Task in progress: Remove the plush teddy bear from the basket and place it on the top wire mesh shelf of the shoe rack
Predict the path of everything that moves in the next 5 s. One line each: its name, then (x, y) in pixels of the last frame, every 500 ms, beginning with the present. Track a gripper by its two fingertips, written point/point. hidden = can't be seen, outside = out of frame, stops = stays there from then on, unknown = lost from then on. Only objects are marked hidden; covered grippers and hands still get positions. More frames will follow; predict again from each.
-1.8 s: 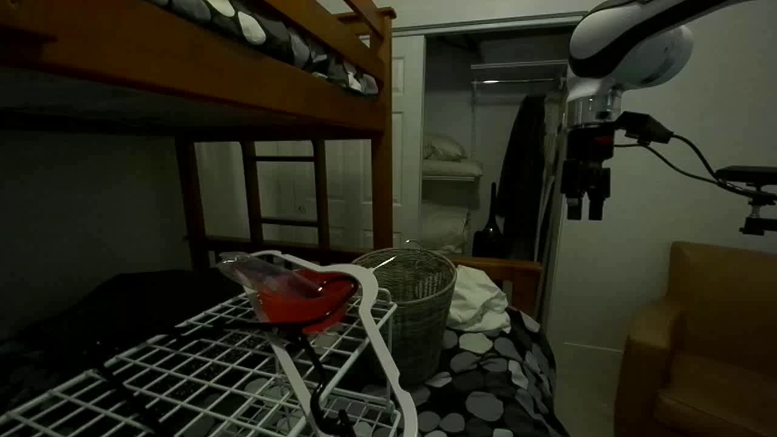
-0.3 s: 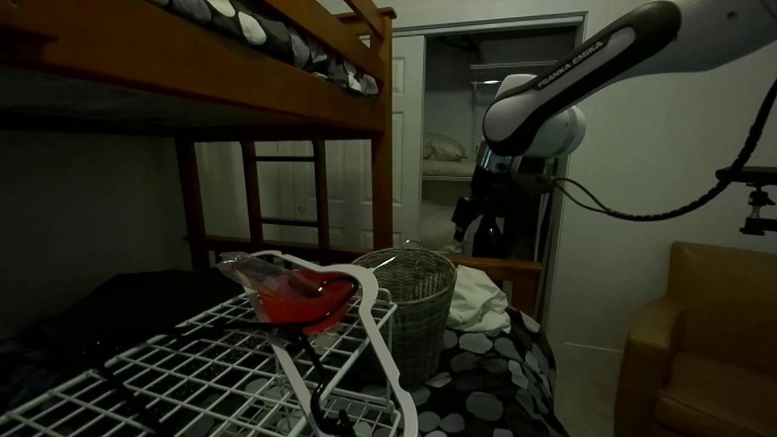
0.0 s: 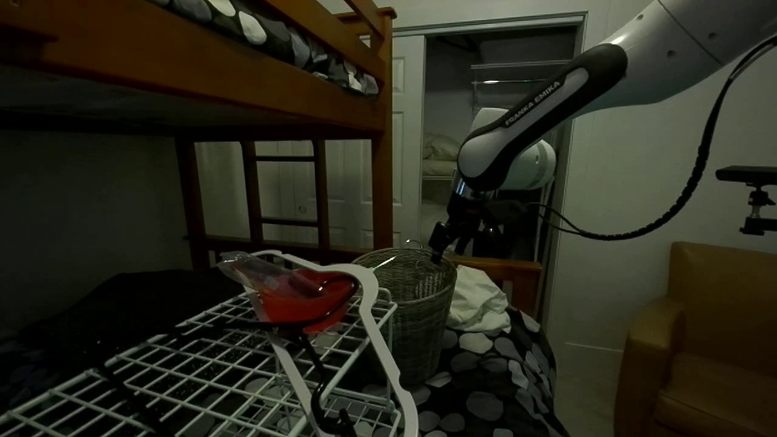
white plush teddy bear: hidden hidden hidden hidden hidden hidden hidden hidden hidden (369, 228) (386, 199)
gripper: (458, 254)/(436, 263) (444, 254)/(423, 265) (426, 273)/(408, 287) (426, 276)/(409, 291) (404, 297)/(388, 316) (401, 321)/(385, 342) (394, 326)/(386, 337) (391, 328)/(391, 329) (385, 302)/(384, 303) (377, 236)/(376, 236) (392, 177)/(391, 177)

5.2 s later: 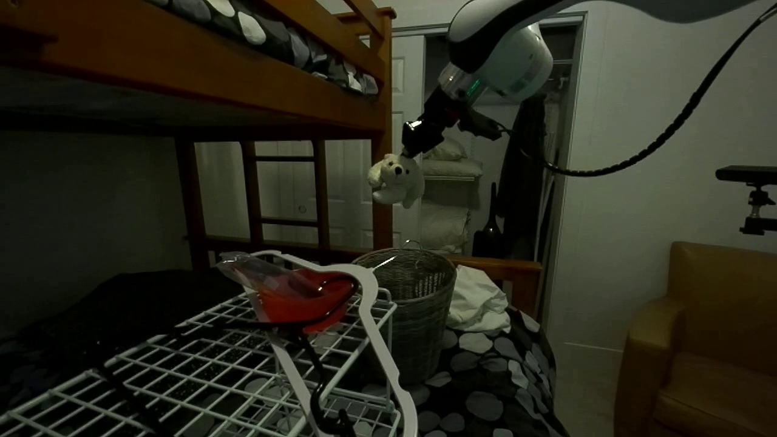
white plush teddy bear: (396, 181) (366, 165) (337, 150) (316, 128) (331, 85) (293, 116) (280, 87) (245, 72) (252, 85) (245, 106) (247, 115)
gripper: (402, 165)/(402, 165) (369, 157)/(369, 157) (335, 127)/(335, 127) (329, 113)/(329, 113) (340, 64)/(339, 63) (299, 94)/(299, 92) (281, 63)/(281, 61) (251, 42)/(251, 40) (255, 35)/(254, 32) (247, 74)/(246, 72) (254, 87)/(253, 85)

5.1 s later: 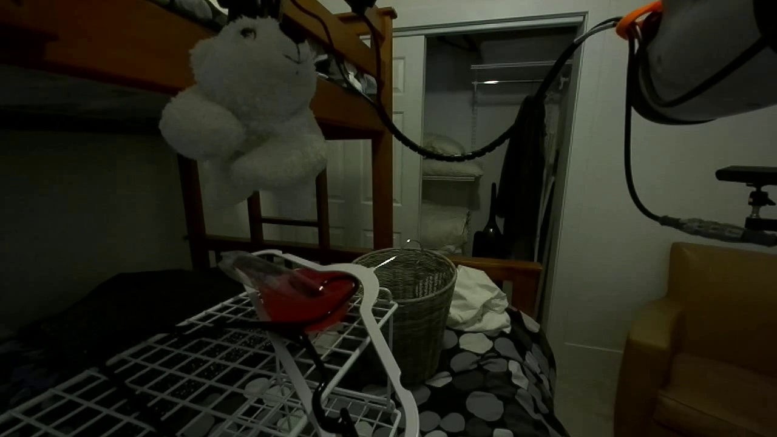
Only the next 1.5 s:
white plush teddy bear: (248, 117) (218, 114) (208, 112) (183, 328)
gripper: (250, 88)/(249, 86) (223, 83)/(222, 82) (214, 81)/(213, 80) (209, 98)/(181, 73)

